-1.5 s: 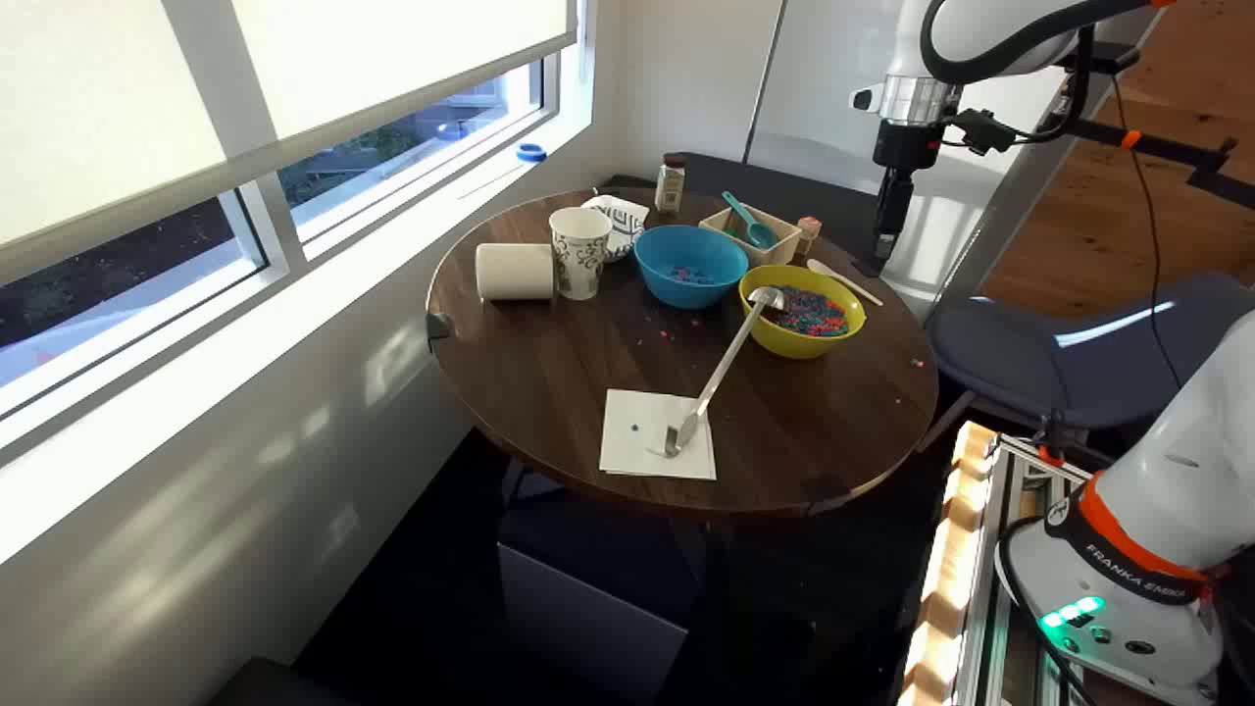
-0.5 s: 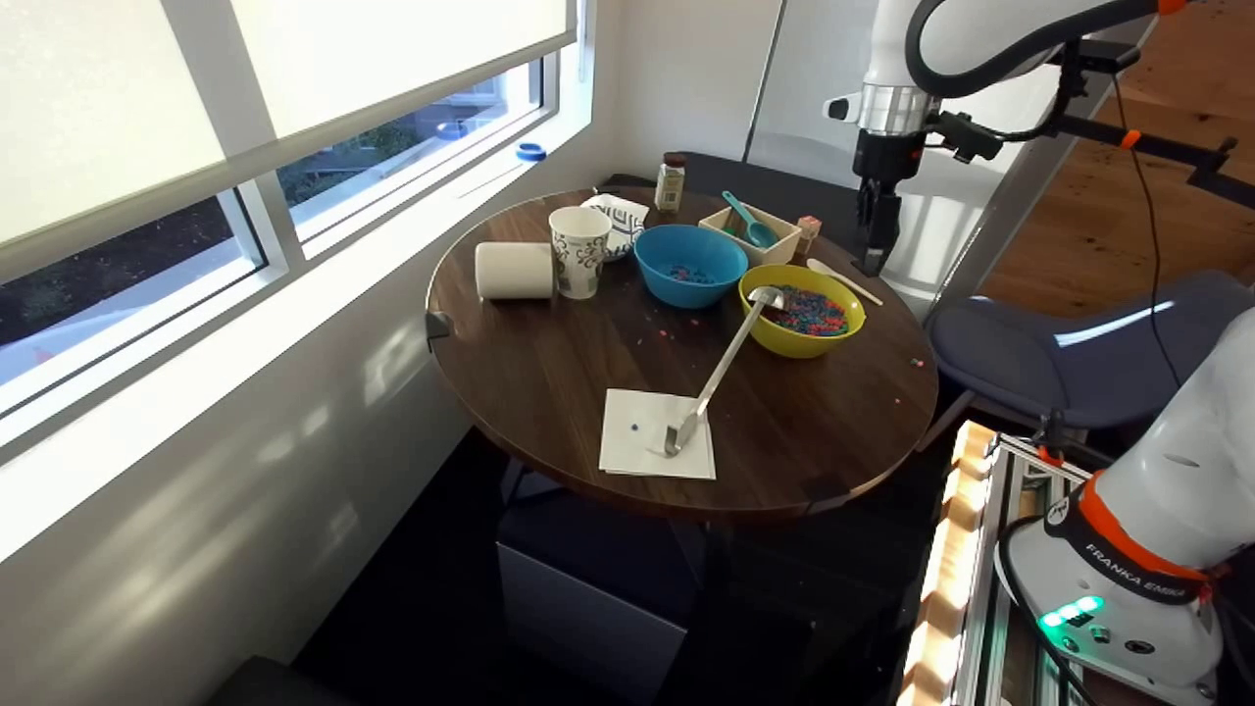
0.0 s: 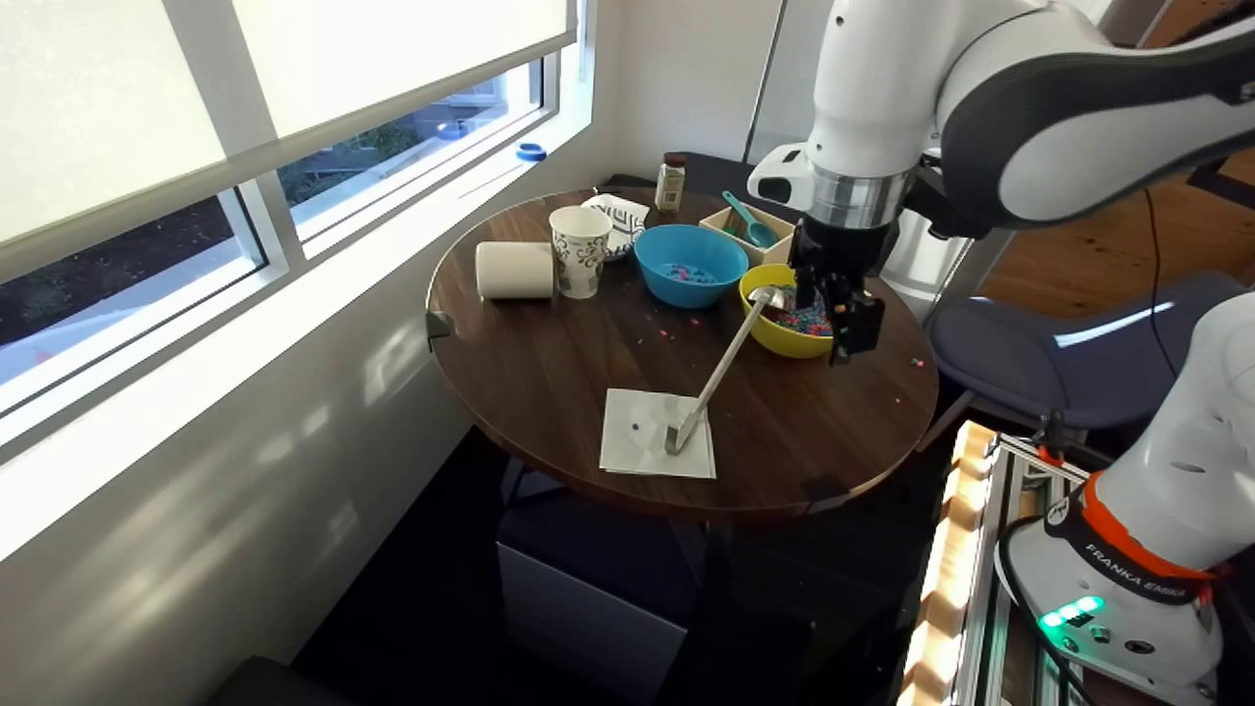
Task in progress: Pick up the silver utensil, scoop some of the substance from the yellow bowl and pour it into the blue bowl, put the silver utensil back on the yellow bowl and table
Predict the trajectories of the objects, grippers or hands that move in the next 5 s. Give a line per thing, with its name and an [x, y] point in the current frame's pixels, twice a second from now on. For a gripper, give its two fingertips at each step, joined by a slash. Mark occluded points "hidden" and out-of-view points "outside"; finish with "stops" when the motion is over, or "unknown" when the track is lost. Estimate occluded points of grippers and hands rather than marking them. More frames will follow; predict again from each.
gripper: [804, 306]/[836, 357] [797, 341]/[846, 404] [780, 326]/[828, 385] [724, 333]/[771, 394] [700, 333]/[744, 388] [700, 354]/[744, 402] [698, 353]/[742, 401] [694, 352]/[737, 397] [695, 338]/[734, 382] [699, 339]/[719, 361] [694, 351]/[712, 370]

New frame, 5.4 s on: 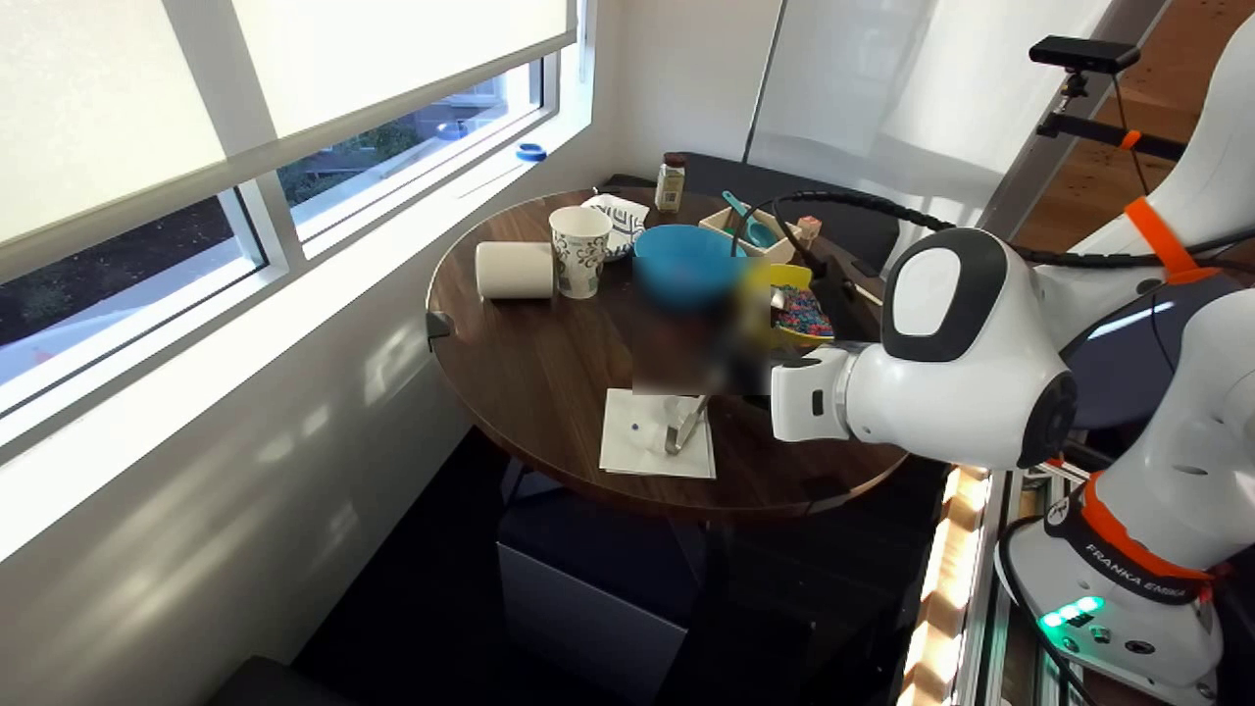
silver ladle: [724, 369] [718, 367] [716, 365] [716, 365] [718, 365] [719, 366] [716, 359] [718, 334] [737, 286] [769, 223] [777, 219]
gripper: [693, 359]/[710, 376] [695, 360]/[708, 372] [696, 360]/[707, 371] [701, 358]/[711, 368] [702, 359]/[708, 365] [702, 360]/[706, 364] [701, 354]/[703, 355] [700, 341]/[702, 343] [717, 282]/[718, 285] [748, 226]/[749, 229] [757, 228]/[757, 232]

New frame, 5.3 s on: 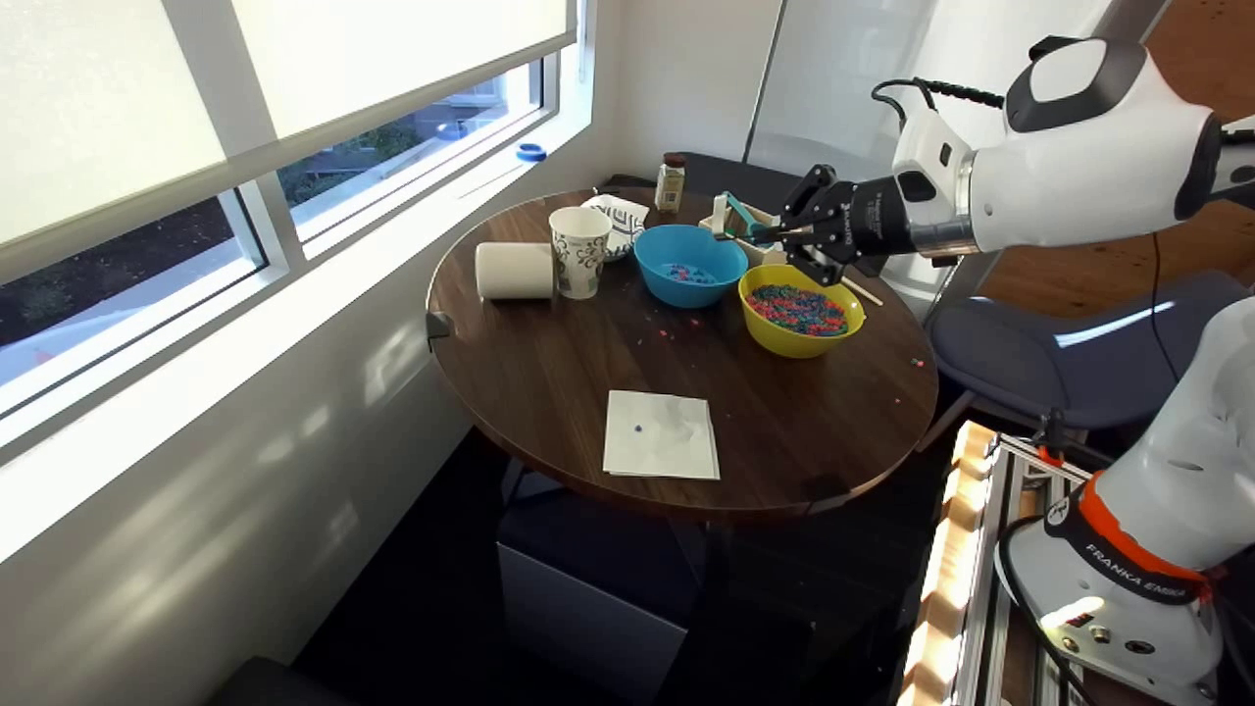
silver ladle: [778, 227] [764, 250] [754, 271] [750, 282] [749, 277] [763, 264] [777, 251] [787, 241] [778, 241] stops
gripper: [756, 236]/[756, 239] [746, 254]/[746, 257] [736, 279]/[737, 282] [727, 293]/[727, 296] [727, 286]/[727, 289] [743, 269]/[743, 272] [766, 247]/[766, 250] [768, 242]/[768, 245] [758, 243]/[758, 246] stops

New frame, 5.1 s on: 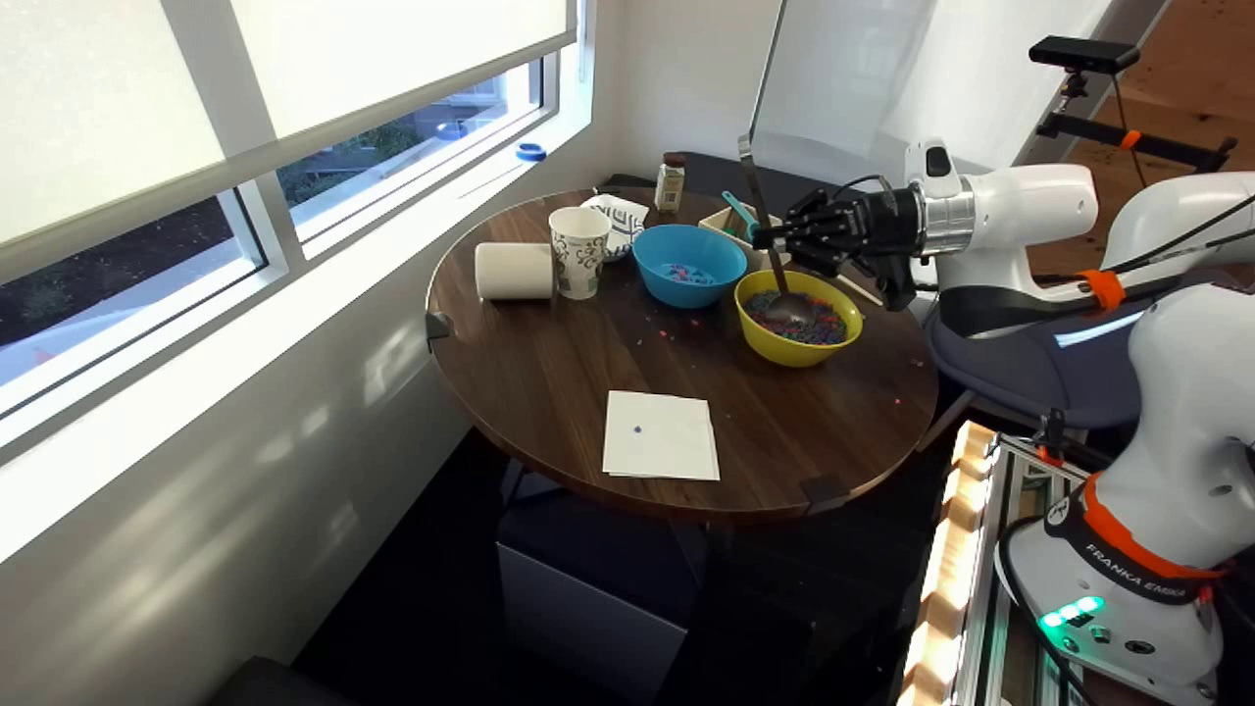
silver ladle: [771, 237] [769, 230] [766, 212] [765, 199] [758, 193] [742, 190] [740, 164] [728, 155] [716, 145] [707, 148] [703, 174]
gripper: [752, 239]/[752, 241] [750, 232]/[750, 234] [747, 212]/[748, 214] [747, 200]/[748, 202] [741, 191]/[741, 192] [710, 201]/[711, 203] [729, 140]/[731, 141] [744, 88]/[745, 89] [717, 109]/[717, 111] [678, 147]/[678, 149] [660, 172]/[661, 175]

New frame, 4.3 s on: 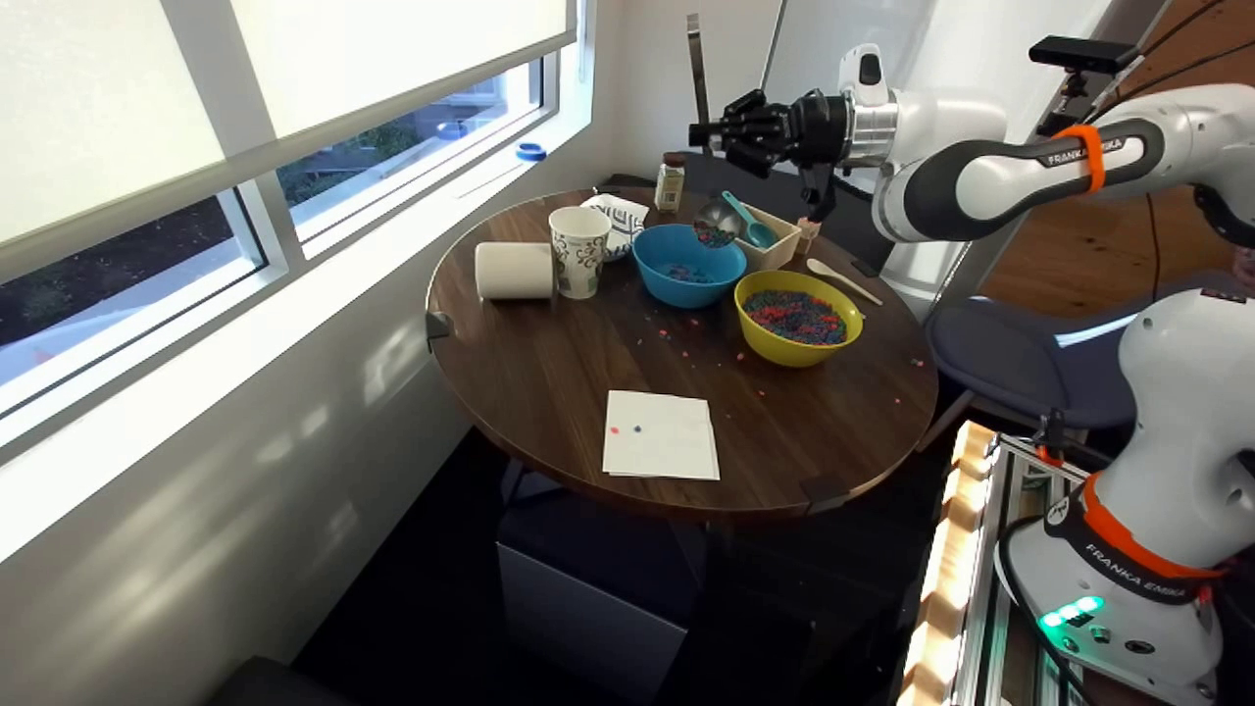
silver ladle: [708, 139] [704, 165] [701, 191] [692, 214] [675, 231] [661, 247] [657, 242] [656, 241] [666, 244] [682, 252] [712, 267]
gripper: [689, 135]/[689, 137] [664, 163]/[664, 166] [661, 194]/[661, 197] [669, 212]/[669, 215] [666, 226]/[666, 229] [654, 263]/[655, 266] [650, 249]/[650, 252] [652, 244]/[652, 247] [659, 242]/[659, 245] [680, 254]/[681, 257] [707, 267]/[707, 270]

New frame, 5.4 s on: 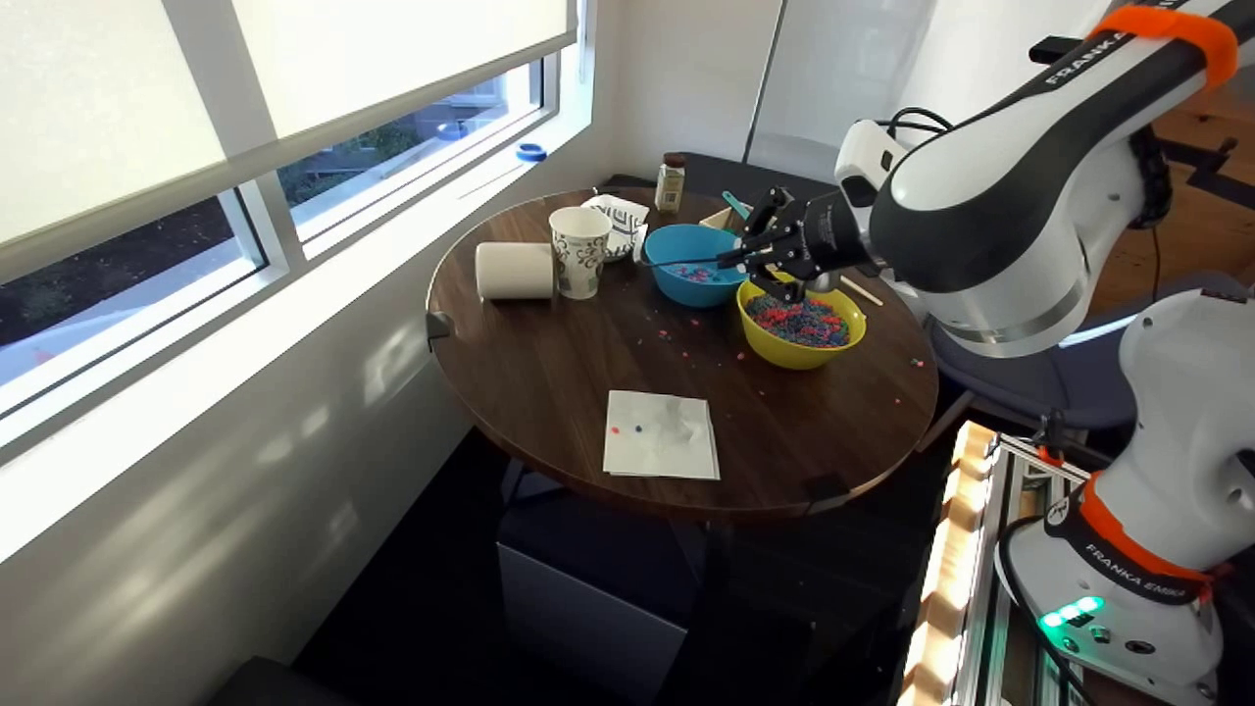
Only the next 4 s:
silver ladle: [733, 261] [743, 258] [743, 273] [743, 284] [731, 298] [708, 309] stops
gripper: [720, 261]/[720, 264] [727, 260]/[727, 263] [727, 273]/[727, 276] [724, 286]/[725, 288] [718, 294]/[720, 301] [715, 299]/[720, 318] [709, 284]/[725, 339] [720, 248]/[730, 310] [719, 246]/[729, 309]

